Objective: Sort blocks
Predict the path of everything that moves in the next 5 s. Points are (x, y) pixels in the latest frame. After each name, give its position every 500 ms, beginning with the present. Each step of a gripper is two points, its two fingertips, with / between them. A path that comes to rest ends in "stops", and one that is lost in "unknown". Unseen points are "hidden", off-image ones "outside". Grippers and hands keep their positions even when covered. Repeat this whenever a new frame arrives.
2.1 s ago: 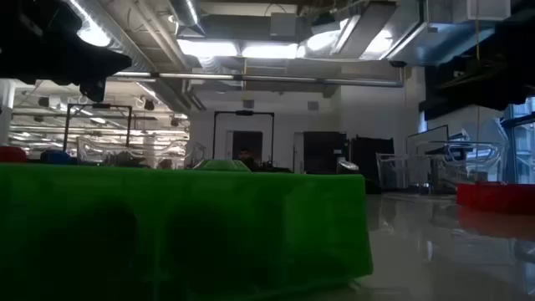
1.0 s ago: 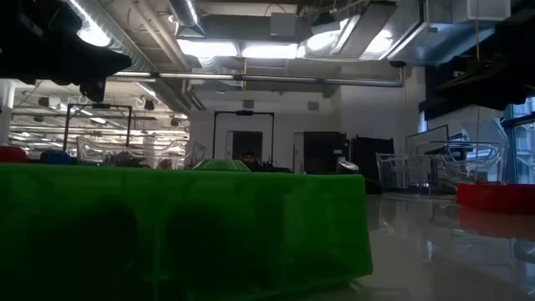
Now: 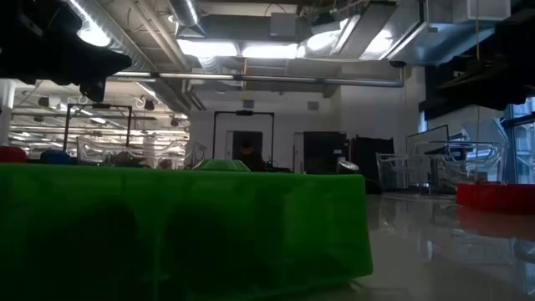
robot's left gripper: (130, 63)/(130, 63) (130, 63)/(130, 63) (130, 63)/(130, 63) (130, 62)/(130, 62) (125, 9)/(125, 8) (127, 2)/(127, 1) stops
robot's right gripper: (437, 95)/(435, 94) (437, 95)/(435, 94) (437, 95)/(435, 94) (436, 92)/(434, 91) (431, 58)/(429, 58) (415, 41)/(414, 41) (350, 57)/(348, 56) (310, 110)/(308, 110) (338, 156)/(314, 145) (357, 177)/(333, 169) (353, 205)/(330, 193)

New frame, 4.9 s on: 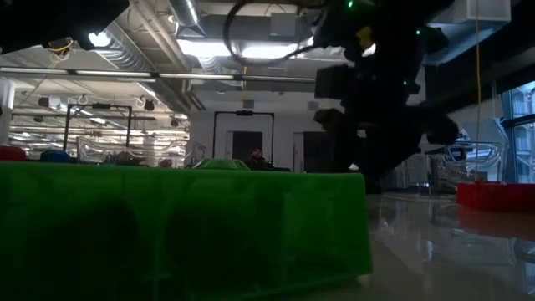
small red block: hidden hidden hidden (330, 159) (368, 132) (395, 122) (406, 137) (413, 150) (411, 150) (408, 150) (407, 148)
robot's right gripper: (355, 197)/(331, 187) (349, 213)/(331, 202) (337, 206)/(326, 198) (346, 155)/(336, 150) (387, 112)/(382, 107) (413, 133)/(411, 129) (425, 155)/(423, 150) (425, 158)/(422, 150) (425, 160)/(418, 152) stops

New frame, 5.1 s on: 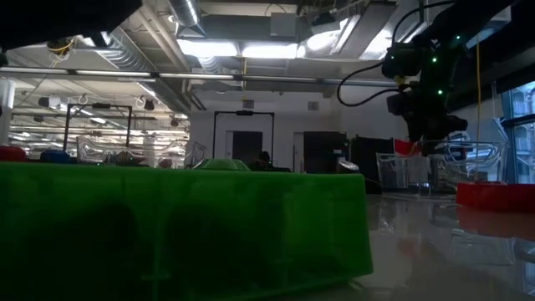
small red block: (406, 148) (407, 140) (419, 161) (433, 188) stops
robot's left gripper: (144, 2)/(144, 1) (225, 34)/(225, 34) (302, 61)/(302, 61) (293, 49)/(294, 49) (234, 37)/(234, 37) (213, 29)/(213, 29) stops
robot's right gripper: (425, 155)/(414, 147) (413, 140)/(404, 132) (413, 139)/(405, 132) (391, 131)/(382, 126) (346, 107)/(337, 102) (324, 160)/(314, 151) (317, 179)/(312, 168) (314, 183)/(310, 174) (313, 193)/(310, 183) (311, 188)/(309, 183) (310, 178)/(308, 174)

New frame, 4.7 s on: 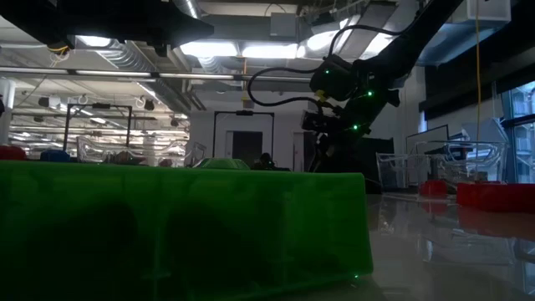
red studded block: hidden hidden (359, 116) (400, 136) (409, 156) (404, 179) stops
robot's right gripper: (310, 187)/(308, 182) (317, 163)/(315, 159) (366, 116)/(366, 110) (408, 140)/(408, 135) (415, 150)/(416, 145) (415, 152)/(416, 143) (394, 146)/(393, 139) (372, 128)/(361, 122) (366, 104)/(347, 102) (350, 141)/(324, 141) (337, 186)/(310, 181)

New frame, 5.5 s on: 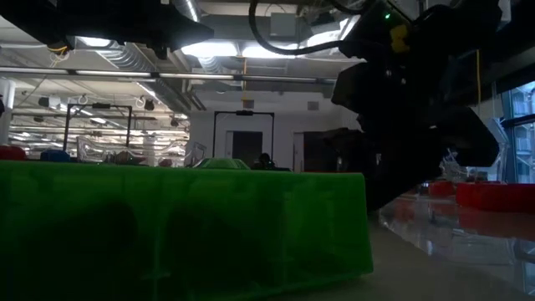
red studded block: hidden hidden hidden hidden hidden hidden hidden (408, 138) (416, 169) (422, 185) (423, 187)
robot's right gripper: (356, 215)/(335, 209) (350, 209)/(329, 204) (321, 180)/(300, 181) (327, 196)/(311, 193) (322, 194)/(311, 191) (346, 137)/(338, 134) (403, 124)/(401, 118) (420, 141)/(420, 135) (419, 146)/(419, 138) (414, 147)/(413, 137) (371, 129)/(369, 122)

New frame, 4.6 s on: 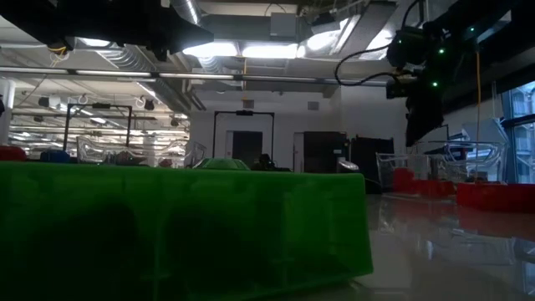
red studded block: hidden hidden hidden hidden hidden hidden hidden (307, 183) (323, 162) (358, 131) (397, 121)
robot's right gripper: (408, 146)/(408, 137) (363, 123)/(361, 116) (334, 95)/(326, 89) (315, 121)/(296, 113) (301, 176)/(283, 165) (292, 203)/(276, 189) (289, 206)/(281, 199) (287, 199)/(284, 197) (308, 166)/(307, 165) (353, 118)/(352, 117) (394, 118)/(394, 118)

